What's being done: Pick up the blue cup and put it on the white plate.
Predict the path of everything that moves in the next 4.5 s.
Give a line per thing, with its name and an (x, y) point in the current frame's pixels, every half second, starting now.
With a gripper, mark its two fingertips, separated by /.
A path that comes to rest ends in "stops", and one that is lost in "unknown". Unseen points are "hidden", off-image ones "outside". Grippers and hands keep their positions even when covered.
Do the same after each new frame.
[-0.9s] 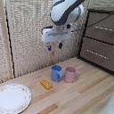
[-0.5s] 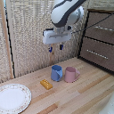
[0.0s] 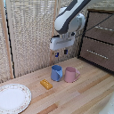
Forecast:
blue cup: (57, 73) (57, 73) (57, 73) (57, 73) (57, 69) (53, 67) (46, 65) (35, 67) (22, 70) (12, 75)
gripper: (66, 54)/(58, 56) (65, 61)/(57, 63) (65, 68)/(57, 71) (65, 71)/(59, 73) (62, 70)/(61, 71) (61, 62)/(61, 62) (53, 62)/(53, 63) (41, 64)/(40, 64) (27, 68)/(26, 68) (14, 76)/(14, 76)

